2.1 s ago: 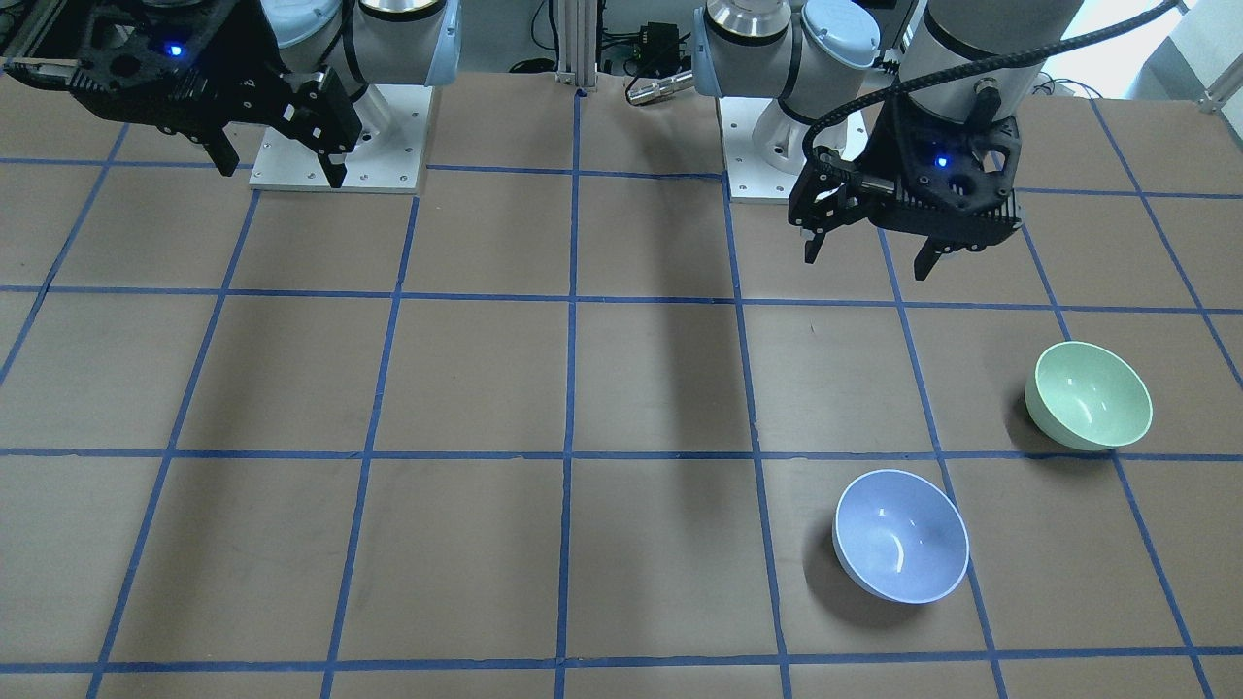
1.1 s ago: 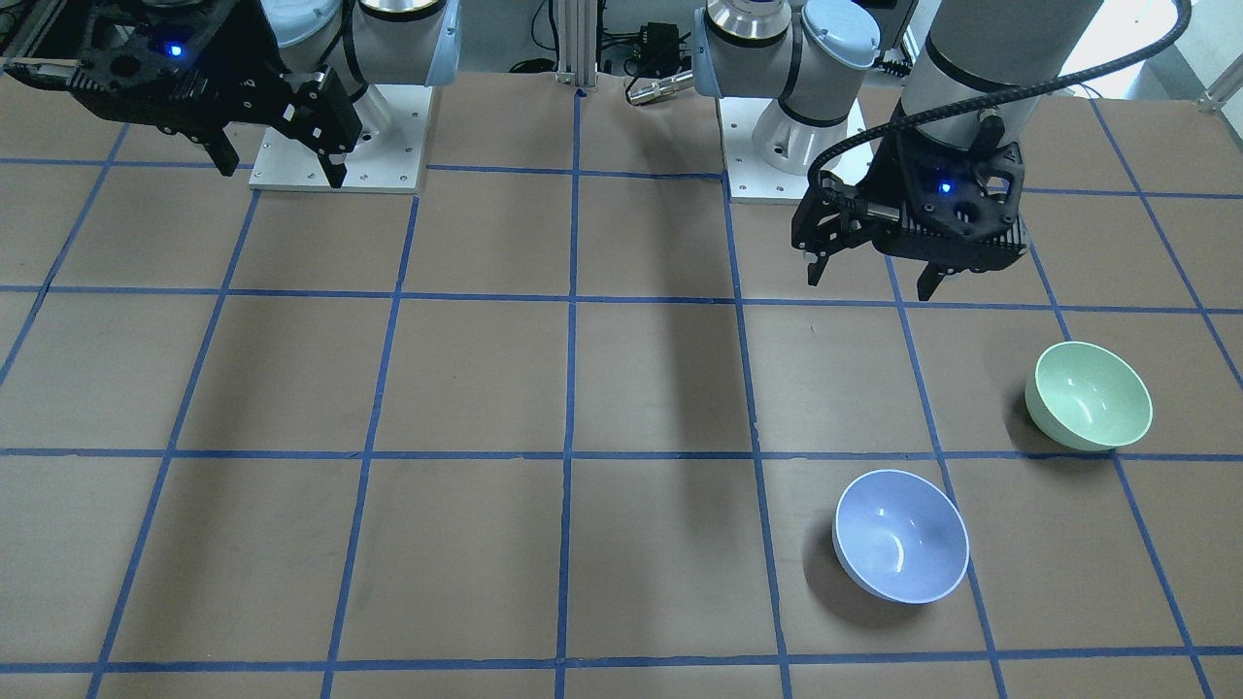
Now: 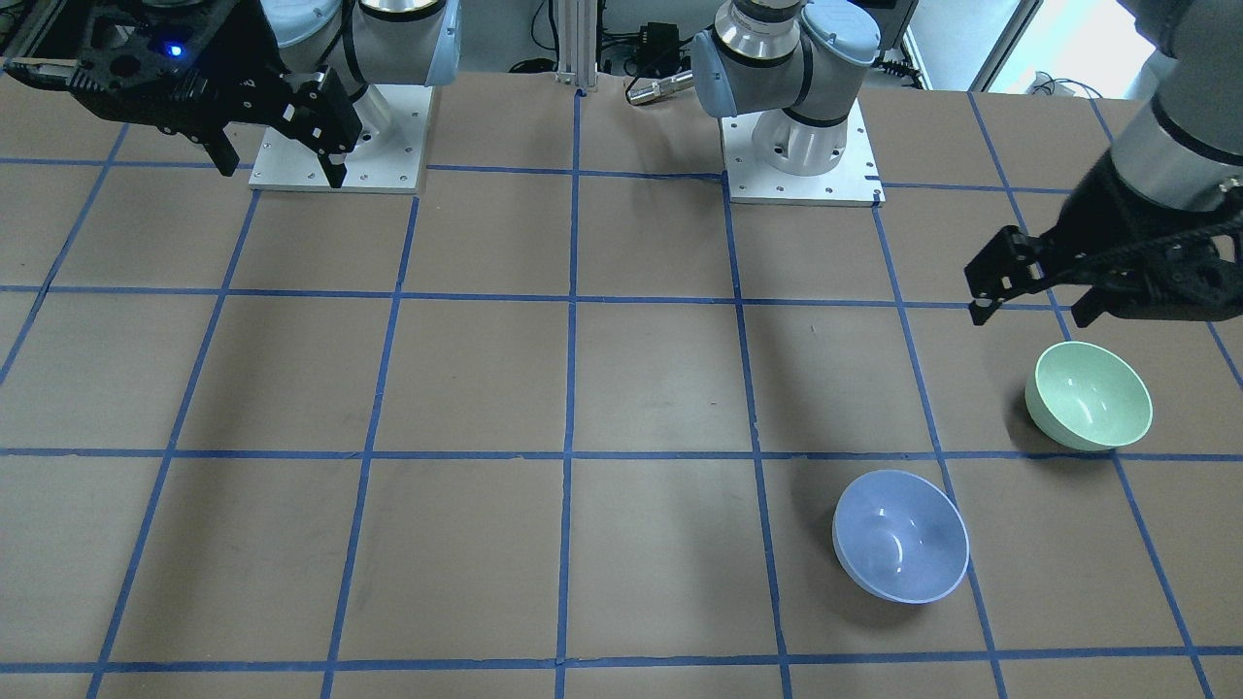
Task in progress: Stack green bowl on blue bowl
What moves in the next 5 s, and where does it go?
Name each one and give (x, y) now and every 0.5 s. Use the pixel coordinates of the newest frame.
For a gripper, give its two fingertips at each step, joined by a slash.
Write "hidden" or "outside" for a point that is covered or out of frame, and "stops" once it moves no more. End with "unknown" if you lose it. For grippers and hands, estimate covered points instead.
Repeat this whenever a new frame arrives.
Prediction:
robot's left gripper: (1065, 321)/(970, 319) (1170, 337)/(1088, 336) (1220, 348)/(1149, 341) (1214, 372)/(1148, 364) (1179, 393)/(1121, 383) (1166, 398)/(1109, 388) (1154, 400)/(1097, 391) (1140, 400)/(1085, 391) (1137, 400)/(1084, 392) (1133, 401)/(1082, 393) (1126, 402)/(1085, 395)

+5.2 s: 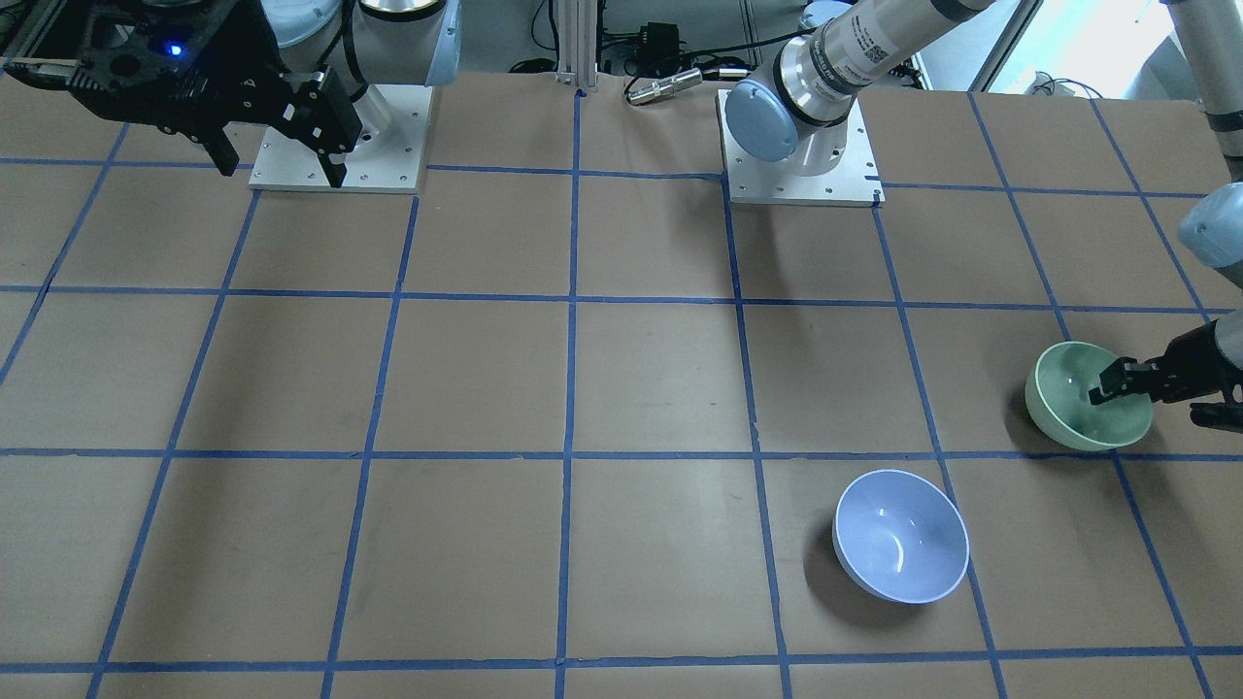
green bowl: (1088, 396) (1086, 393) (1087, 388) (1090, 383) (1079, 381) (1061, 382) (1007, 426) (952, 470) (941, 494) (945, 511) (947, 525)
robot's left gripper: (1119, 402)/(1090, 398) (1105, 402)/(1099, 401) (1106, 402)/(1099, 401) (1114, 397)/(1108, 397) (1125, 377)/(1120, 377) (1095, 394)/(1089, 393) (998, 420)/(992, 420) (970, 461)/(964, 461) (978, 501)/(972, 502) (987, 509)/(982, 509) (987, 527)/(981, 527)

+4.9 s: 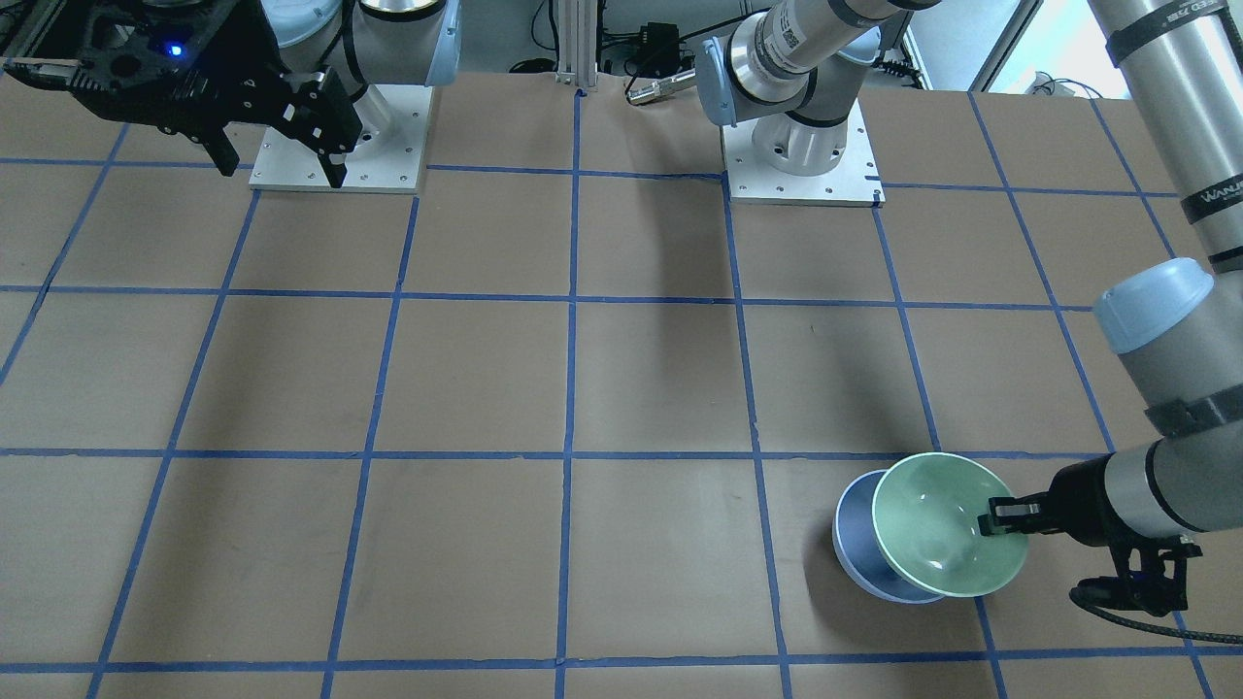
green bowl: (948, 524) (946, 527) (942, 524) (937, 517) (927, 521) (917, 526) stops
robot's left gripper: (989, 524)/(983, 524) (985, 529)/(979, 529) (980, 522)/(974, 522) (974, 517)/(968, 517) (1000, 512)/(962, 511) (1035, 483)/(962, 481) (1004, 438)/(923, 439) (953, 401)/(860, 396) (913, 375)/(816, 370) (900, 362)/(804, 356) (899, 361)/(802, 355)

